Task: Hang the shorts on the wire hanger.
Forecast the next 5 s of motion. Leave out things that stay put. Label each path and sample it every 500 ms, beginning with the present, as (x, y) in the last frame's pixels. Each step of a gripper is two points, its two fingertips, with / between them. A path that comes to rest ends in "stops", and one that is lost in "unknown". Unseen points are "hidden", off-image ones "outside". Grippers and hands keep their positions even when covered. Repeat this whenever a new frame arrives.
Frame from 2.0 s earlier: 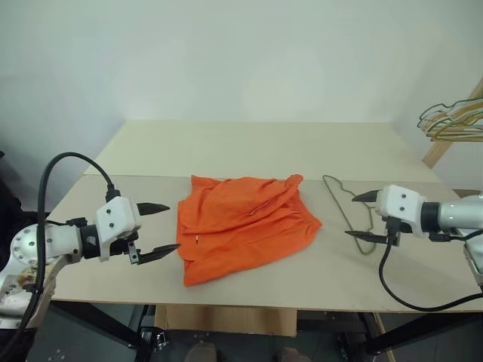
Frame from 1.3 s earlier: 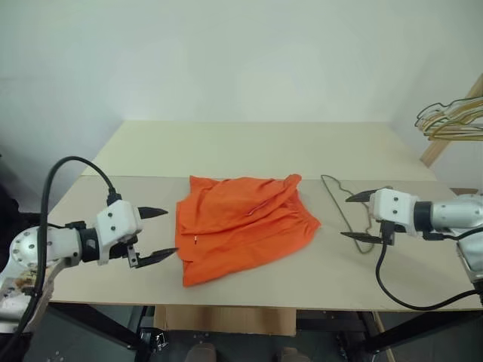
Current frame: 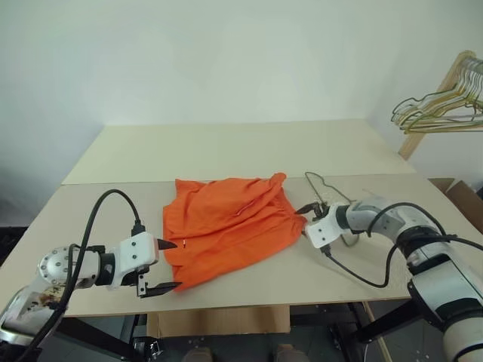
orange shorts: (228, 225) (228, 225) (223, 225) (222, 225) (224, 228) (225, 206) (230, 73) (229, 182) (235, 222) (238, 230) (231, 235)
left gripper: (177, 246)/(182, 283) (177, 260)/(179, 299) (189, 266)/(189, 300) (186, 269)/(185, 283) (165, 265)/(165, 270) (164, 201)/(164, 206) (140, 11)/(144, 19) (170, 193)/(171, 198) (173, 275)/(173, 281) (177, 278)/(175, 291) (174, 213)/(178, 251)
right gripper: (295, 213)/(303, 232) (300, 224)/(301, 228) (291, 217)/(293, 220) (292, 220)/(293, 223) (297, 240)/(298, 243) (291, 200)/(291, 204) (328, 54)/(325, 59) (300, 191)/(301, 195) (308, 241)/(309, 244) (318, 248)/(324, 261) (330, 179)/(314, 198)

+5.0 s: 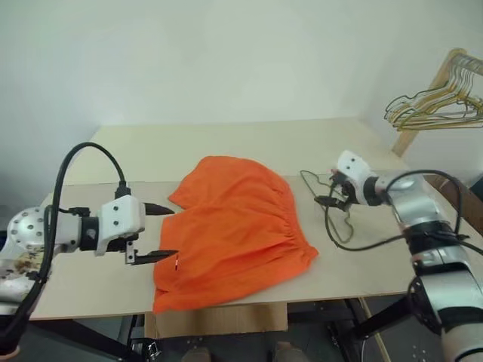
green wire hanger: (335, 203) (335, 203) (330, 203) (316, 182) (283, 126) (258, 130) (257, 132) (240, 133) (233, 115) (239, 113) (246, 121)
left gripper: (174, 213)/(178, 251) (198, 206)/(204, 244) (206, 209)/(210, 248) (211, 191)/(221, 220) (218, 143)/(241, 145) (225, 130)/(251, 128) (233, 129)/(240, 131) (223, 128)/(225, 131) (204, 107)/(207, 110) (202, 104)/(205, 107) (211, 110)/(214, 113)
right gripper: (330, 179)/(314, 198) (329, 193)/(314, 206) (328, 203)/(319, 213) (315, 197)/(309, 202) (283, 165)/(279, 168) (263, 174)/(260, 176) (261, 175)/(258, 177) (271, 174)/(254, 193) (284, 184)/(276, 199) (275, 188)/(274, 202) (267, 192)/(266, 206)

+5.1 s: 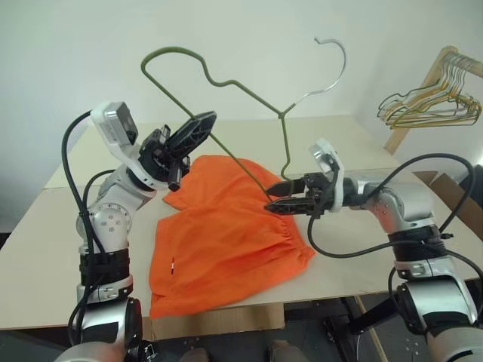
orange shorts: (226, 236) (226, 236) (232, 235) (232, 235) (230, 235) (230, 235) (231, 235) (231, 235) (234, 233) (239, 227) (229, 233)
green wire hanger: (248, 122) (241, 121) (298, 128) (334, 196) (356, 240) (353, 240) (336, 232) (317, 221) (306, 211) (306, 195) (287, 193)
left gripper: (213, 112)/(216, 115) (208, 112)/(211, 115) (203, 193)/(220, 213) (212, 216)/(220, 245) (218, 233)/(219, 269) (219, 239)/(220, 275) (218, 240)/(220, 276) (217, 241)/(219, 278) (218, 242)/(220, 278) (220, 241)/(223, 276) (223, 169)/(226, 203)
right gripper: (266, 192)/(264, 207) (265, 201)/(263, 204) (298, 198)/(297, 201) (346, 249)/(346, 252) (378, 286)/(378, 289) (375, 287)/(375, 290) (356, 279)/(356, 282) (336, 267)/(336, 270) (322, 255)/(322, 258) (316, 239)/(316, 242) (310, 238)/(310, 241)

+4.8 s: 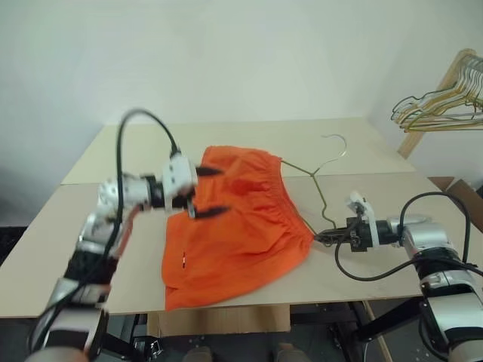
orange shorts: (233, 229) (222, 238) (217, 243) (215, 246) (213, 248) (213, 243) (212, 238) (212, 234) (211, 233) (221, 229) (229, 227)
green wire hanger: (297, 189) (272, 200) (260, 205) (257, 205) (256, 205) (253, 193) (249, 181) (247, 172) (247, 170) (241, 171) (237, 174)
left gripper: (223, 172)/(229, 208) (224, 164)/(221, 195) (222, 174)/(216, 199) (222, 187)/(219, 201) (223, 197)/(222, 203) (218, 184)/(218, 191) (212, 172)/(213, 179) (208, 162)/(210, 170) (209, 162)/(210, 168) (203, 160)/(205, 167) (199, 162)/(200, 169)
right gripper: (314, 236)/(314, 239) (304, 240)/(304, 243) (299, 241)/(299, 244) (297, 240)/(297, 243) (295, 237)/(295, 241) (293, 233)/(290, 238) (291, 228)/(284, 234) (288, 225)/(277, 232) (278, 225)/(275, 229) (293, 215)/(291, 218) (300, 206)/(299, 209)

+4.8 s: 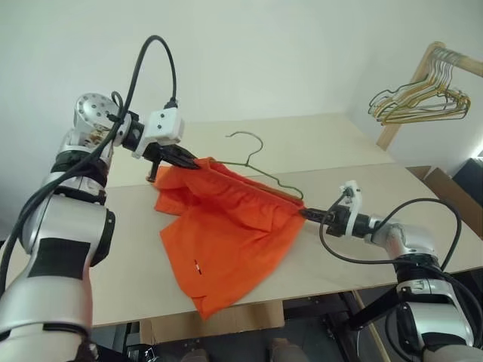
orange shorts: (226, 227) (233, 226) (239, 226) (243, 224) (245, 222) (249, 224) (254, 228) (259, 230) (271, 223) (302, 211) (352, 203)
green wire hanger: (237, 173) (237, 176) (236, 178) (237, 177) (239, 174) (243, 175) (248, 179) (252, 182) (274, 172) (327, 156) (401, 151)
left gripper: (199, 161)/(201, 167) (197, 164)/(199, 171) (196, 168)/(197, 174) (197, 168)/(199, 175) (203, 167)/(205, 173) (208, 169)/(209, 175) (212, 173)/(214, 180) (216, 172)/(217, 180) (207, 136)/(213, 157) (196, 98)/(212, 130) (209, 98)/(225, 131)
right gripper: (300, 210)/(299, 213) (300, 201)/(298, 204) (299, 192)/(298, 195) (294, 184)/(294, 188) (293, 178)/(290, 185) (298, 174)/(292, 187) (295, 178)/(290, 193) (297, 184)/(291, 194) (311, 185)/(309, 189) (353, 180)/(351, 184) (411, 171)/(409, 175)

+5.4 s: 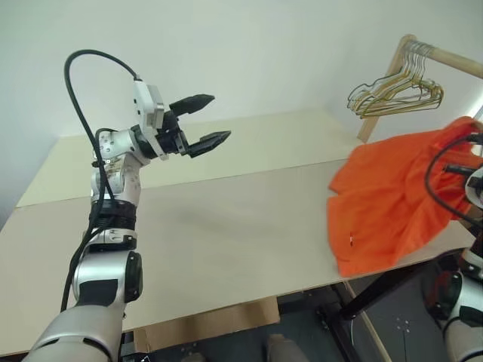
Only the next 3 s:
orange shorts: (399, 195) (425, 190) (421, 187) (426, 195) (429, 202) (424, 205) (426, 210)
left gripper: (214, 97)/(231, 132) (214, 103)/(230, 140) (212, 115)/(229, 149) (215, 117)/(231, 151) (216, 119)/(232, 153) (207, 127)/(223, 161) (177, 155)/(193, 186)
right gripper: (468, 153)/(466, 157) (464, 143)/(462, 147) (463, 137)/(460, 140) outside outside outside (346, 113)/(318, 134)

